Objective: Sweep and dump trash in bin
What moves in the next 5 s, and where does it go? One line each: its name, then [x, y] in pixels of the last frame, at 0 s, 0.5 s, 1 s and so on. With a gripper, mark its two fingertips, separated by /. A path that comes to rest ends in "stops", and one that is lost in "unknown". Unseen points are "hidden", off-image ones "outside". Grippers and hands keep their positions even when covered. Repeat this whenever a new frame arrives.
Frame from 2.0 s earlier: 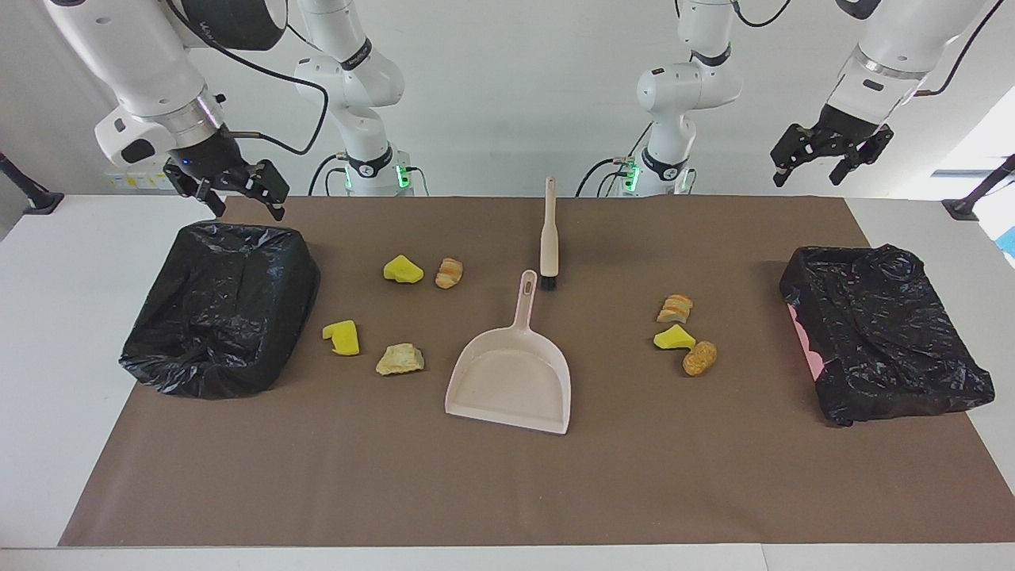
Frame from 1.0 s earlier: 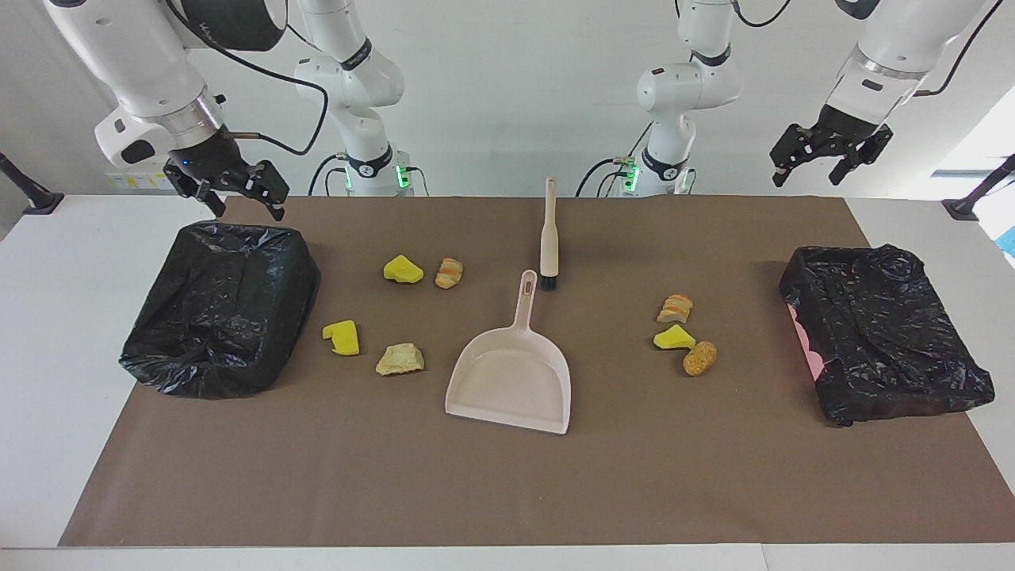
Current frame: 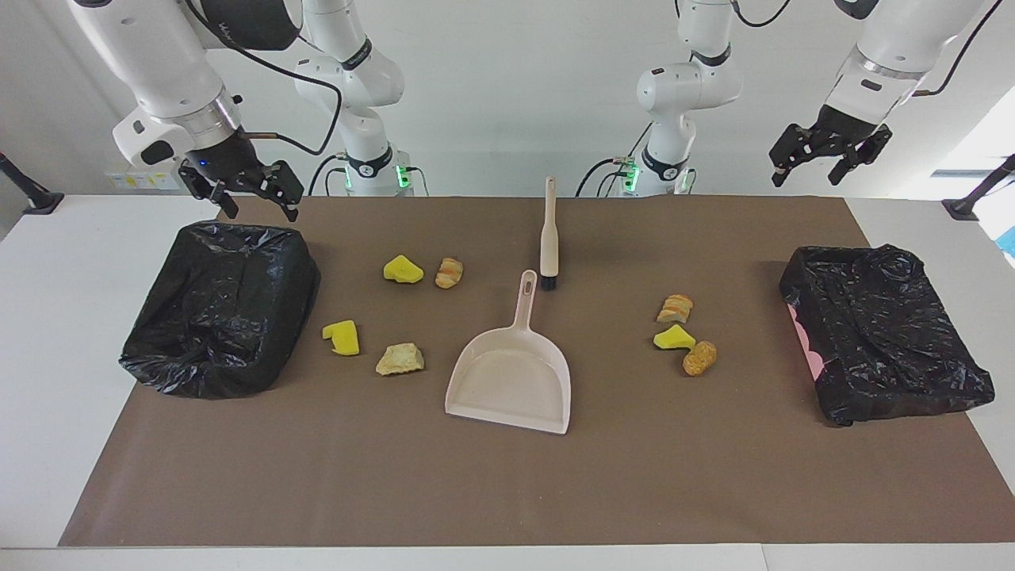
beige dustpan: [511, 371] [511, 371] [511, 371] [511, 371] [511, 371] [511, 371] [509, 372] [507, 372] [505, 373] [487, 376] [470, 373]
robot's left gripper: [780, 183]/[833, 180] [781, 183]/[833, 181] [782, 183]/[835, 181] [781, 183]/[833, 181] [778, 183]/[830, 181] [779, 183]/[832, 181] [779, 183]/[831, 181] [778, 183]/[831, 181] [772, 182]/[824, 180] [729, 192]/[778, 193] [661, 197]/[709, 198]
robot's right gripper: [236, 214]/[291, 218] [254, 219]/[310, 222] [317, 265]/[371, 267] [383, 295]/[433, 300] [436, 297]/[483, 305] [487, 302]/[530, 310] [502, 306]/[542, 312] [513, 311]/[527, 314] [509, 313]/[523, 316] [486, 313]/[501, 314] [449, 306]/[465, 304]

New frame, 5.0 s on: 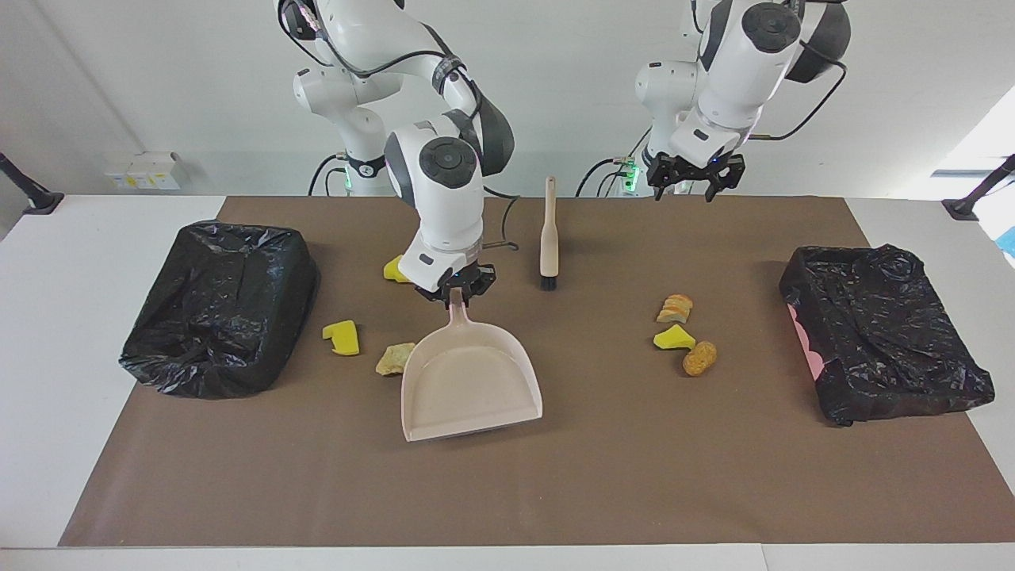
beige dustpan: [469, 373] [477, 368] [473, 358] [469, 339] [469, 330] [469, 328] [469, 328] [472, 326] [484, 317] [500, 306] [506, 308]
beige hand brush: [549, 241] [549, 241] [549, 241] [549, 241] [549, 241] [549, 241] [565, 244] [636, 260] [711, 286] [767, 319] [739, 334]
robot's left gripper: [658, 198]/[705, 199] [589, 206]/[633, 208] [546, 218]/[584, 219] [531, 211]/[568, 213] [532, 209]/[566, 211] [545, 208]/[555, 209] [552, 209]/[562, 210] [622, 208]/[634, 209] [695, 239]/[708, 240] [753, 270]/[766, 271] [734, 289]/[746, 290]
robot's right gripper: [448, 306]/[464, 304] [430, 315]/[444, 308] [413, 322]/[423, 311] [402, 316]/[409, 304] [404, 315]/[409, 302] [405, 314]/[410, 302] [404, 315]/[409, 302] [405, 315]/[410, 302] [420, 309]/[423, 296] [440, 300]/[442, 288] [446, 301]/[449, 289]

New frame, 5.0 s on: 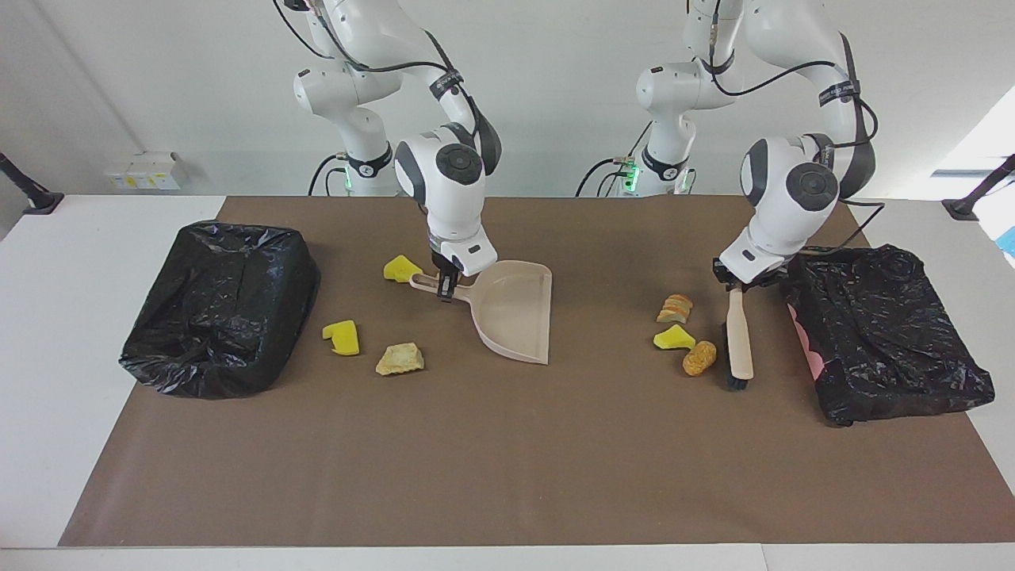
beige hand brush: [737, 335] [678, 317] [627, 301] [577, 288] [566, 282] [609, 285] [669, 281] [699, 279] [653, 286] [611, 294] [580, 293]
small croissant: [676, 309] [655, 303] [647, 292] [646, 292] [645, 292] [645, 292] [645, 292] [645, 292] [631, 293] [587, 295] [555, 295]
yellow sponge wedge: [674, 338] [644, 326] [597, 311] [562, 297] [552, 296] [561, 318] [567, 327] [574, 322] [574, 322] [573, 323] [560, 322]
oval brown bread roll: [699, 358] [653, 350] [602, 336] [550, 323] [534, 321] [540, 322] [543, 319] [550, 312] [550, 312] [549, 313] [533, 313]
robot's left gripper: [731, 289]/[743, 290] [674, 274]/[686, 276] [626, 262]/[638, 264] [581, 248]/[591, 251] [564, 239]/[574, 242] [597, 242]/[608, 244] [662, 240]/[672, 239] [676, 242]/[686, 239] [632, 251]/[642, 249] [590, 257]/[601, 257] [564, 255]/[574, 255]

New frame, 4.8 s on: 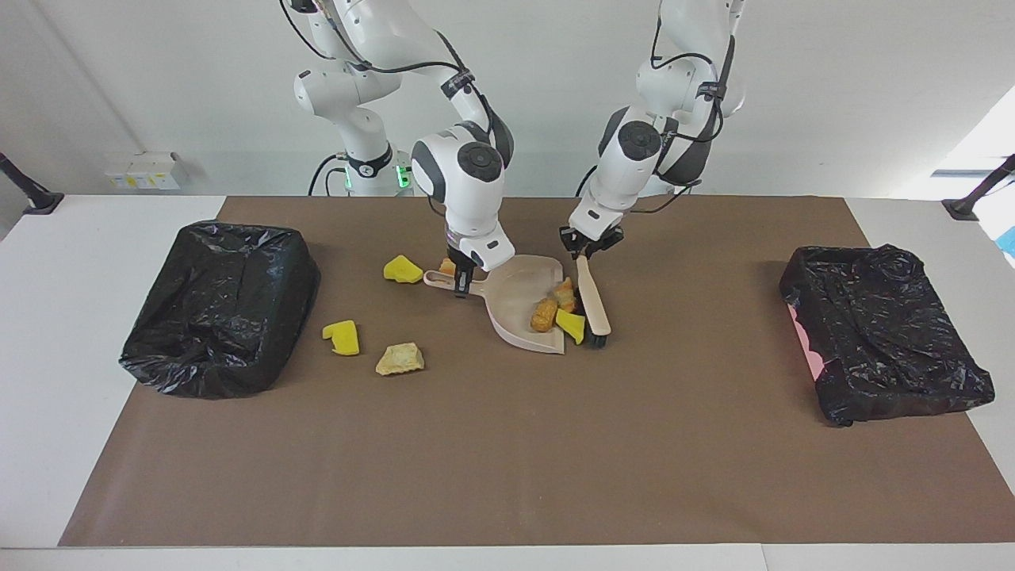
beige dustpan: [519, 300] [519, 300] [519, 300] [519, 300] [519, 300] [500, 306] [463, 313] [394, 317] [333, 319] [269, 312] [206, 294]
beige hand brush: [590, 297] [565, 287] [554, 279] [580, 270] [619, 268] [631, 267] [619, 253] [570, 249] [544, 249] [537, 249] [533, 247]
small croissant: [565, 297] [541, 292] [528, 290] [528, 290] [528, 290] [511, 296] [475, 302] [412, 304] [349, 306] [289, 299] [228, 283]
yellow sponge wedge: [571, 325] [543, 318] [530, 315] [531, 317] [531, 317] [513, 324] [477, 331] [409, 336] [341, 338] [279, 331] [218, 314]
oval brown bread roll: [544, 314] [517, 312] [504, 311] [504, 311] [504, 311] [485, 317] [447, 325] [377, 329] [308, 330] [244, 323] [182, 304]
robot's left gripper: [574, 258]/[584, 258] [549, 248]/[560, 249] [546, 237]/[556, 238] [565, 227]/[576, 228] [608, 220]/[620, 220] [619, 222]/[631, 222] [612, 209]/[624, 209] [561, 206]/[572, 206] [533, 213]/[544, 213] [527, 214]/[537, 214] [522, 216]/[544, 216]
robot's right gripper: [461, 297]/[462, 285] [461, 297]/[462, 285] [461, 297]/[462, 285] [461, 297]/[462, 285] [461, 297]/[462, 285] [443, 302]/[445, 290] [401, 310]/[403, 296] [330, 314]/[334, 300] [252, 311]/[258, 297] [191, 303]/[199, 289] [99, 276]/[108, 262]

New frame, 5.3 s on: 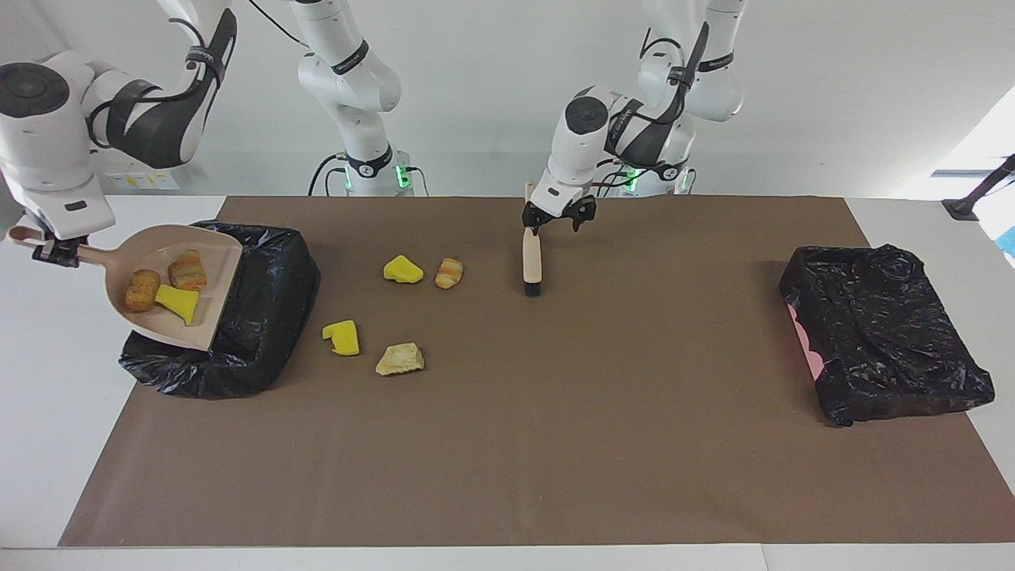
beige dustpan: [163, 281] [157, 275] [153, 264] [215, 287] [292, 313] [369, 339] [431, 354] [478, 365] [516, 374] stops
small croissant: [187, 271] [245, 289] [249, 289] hidden [249, 289] stops
yellow sponge wedge: [178, 301] [241, 341] [241, 341] hidden [241, 341] stops
oval brown bread roll: [141, 290] [229, 324] [247, 322] hidden [247, 322] stops
robot's left gripper: [535, 234]/[573, 230] [587, 261]/[625, 252] [644, 258]/[685, 253] [684, 260]/[727, 259] [716, 243]/[762, 246] [748, 230]/[798, 232] [772, 223]/[827, 222] stops
robot's right gripper: [70, 264]/[79, 249] [73, 249]/[82, 234] [58, 229]/[69, 215] [125, 255]/[136, 242] [219, 271]/[232, 260] [327, 285]/[342, 278] [404, 293]/[419, 290] [456, 303]/[471, 302] [503, 316]/[517, 316] [495, 311]/[535, 309] [490, 263]/[533, 261]

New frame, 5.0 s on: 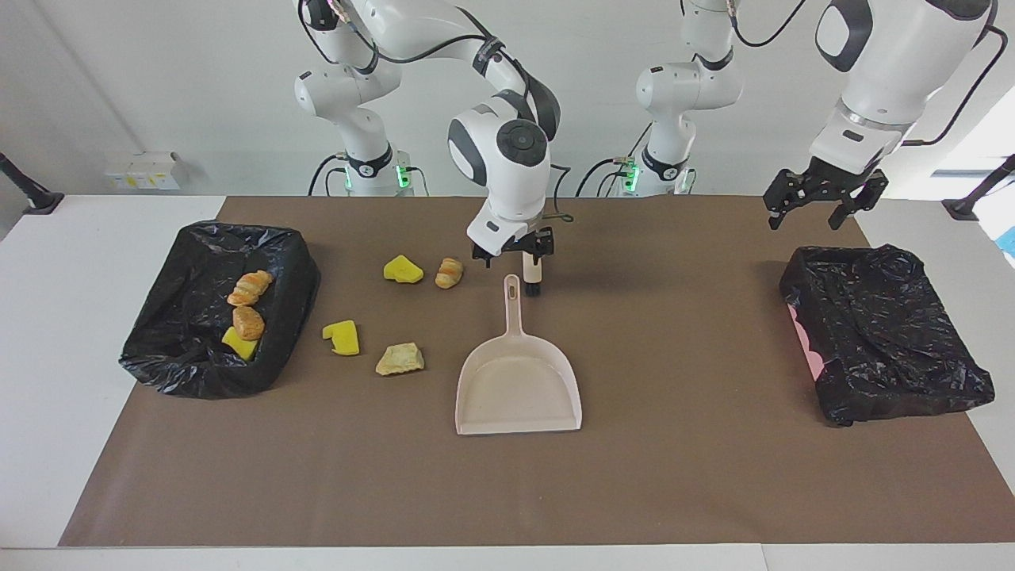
beige hand brush: [531, 246] [531, 246] [531, 246] [531, 246] [530, 245] [528, 244] [488, 247] [422, 262] [358, 294] [324, 319] [319, 329]
robot's left gripper: [776, 226]/[832, 225] [776, 226]/[832, 225] [770, 228]/[826, 228] [769, 229]/[824, 229] [769, 229]/[824, 229] [768, 229]/[824, 229] [767, 229]/[823, 229] [739, 230]/[794, 234] [643, 248]/[694, 256] [560, 283]/[606, 287] [515, 304]/[559, 305]
robot's right gripper: [488, 267]/[532, 265] [504, 231]/[544, 231] [511, 220]/[548, 219] [518, 220]/[537, 220] [525, 218]/[535, 218] [520, 214]/[530, 214] [491, 212]/[501, 213] [416, 223]/[427, 224] [358, 250]/[370, 251] [305, 285]/[318, 284] [307, 290]/[320, 289]

